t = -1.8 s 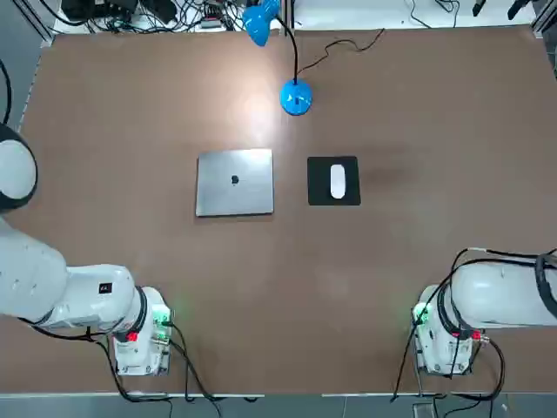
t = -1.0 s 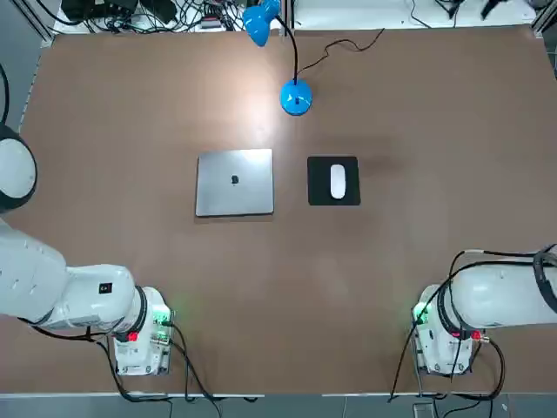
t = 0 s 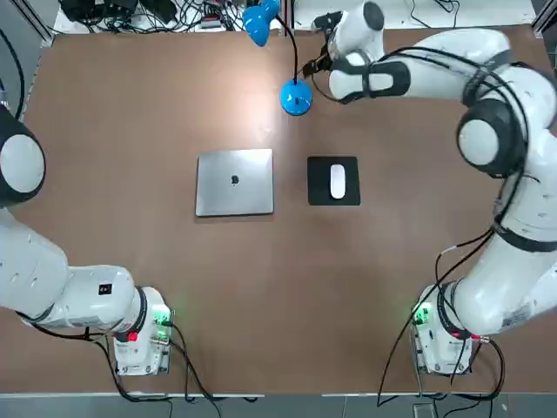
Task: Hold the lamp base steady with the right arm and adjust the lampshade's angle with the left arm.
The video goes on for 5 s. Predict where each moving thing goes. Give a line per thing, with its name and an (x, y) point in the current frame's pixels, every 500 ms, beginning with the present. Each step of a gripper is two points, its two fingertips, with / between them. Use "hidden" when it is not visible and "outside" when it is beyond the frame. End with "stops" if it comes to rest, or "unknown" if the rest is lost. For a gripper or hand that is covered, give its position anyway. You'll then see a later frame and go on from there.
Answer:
left gripper: outside outside outside outside outside outside (256, 8)/(259, 1) (264, 9)/(266, 1) (267, 13)/(271, 2) (270, 17)/(274, 4) (271, 20)/(275, 7)
right gripper: (306, 71)/(326, 63) (290, 75)/(310, 71) (292, 79)/(309, 78) (292, 81)/(308, 81) stops

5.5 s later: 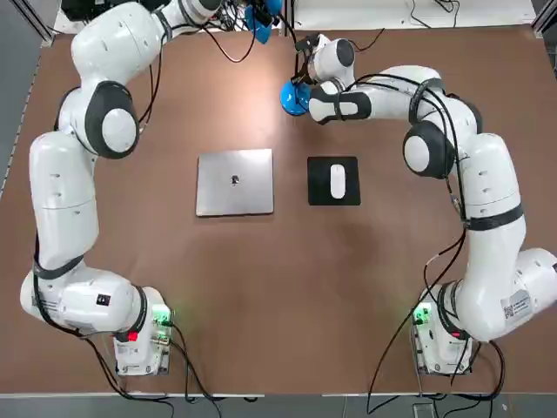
blue lampshade: (262, 18) (262, 18) (262, 18) (262, 18) (262, 19) (262, 20) (260, 22) (259, 24) (259, 25) (260, 27) (263, 33)

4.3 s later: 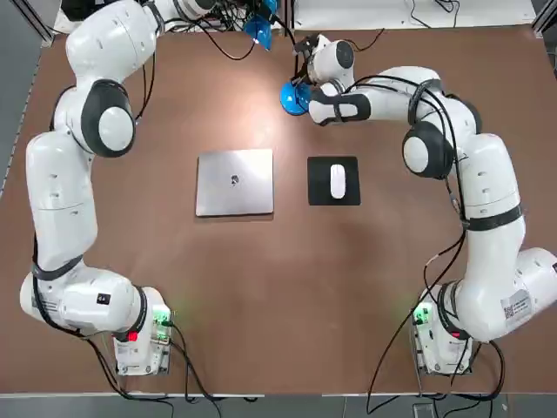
blue lampshade: (259, 25) (262, 30) (265, 36) (266, 44) stops
left gripper: (269, 19)/(272, 7) (272, 24)/(275, 13) (274, 30)/(278, 18) (274, 37)/(278, 26) (274, 40)/(278, 29) (275, 44)/(279, 32) (274, 40)/(279, 27) (269, 35)/(275, 21) outside outside outside

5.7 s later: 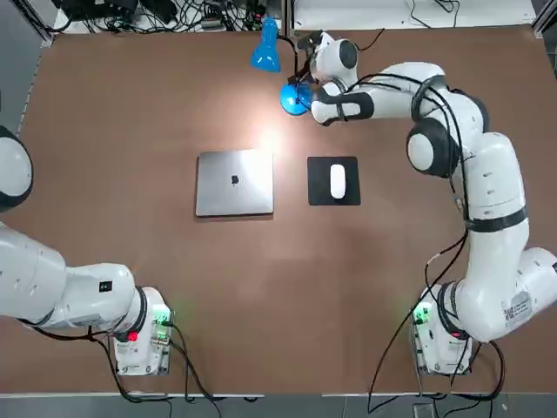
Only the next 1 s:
right gripper: (290, 82)/(309, 82) (313, 82)/(332, 75) (358, 58)/(381, 49)

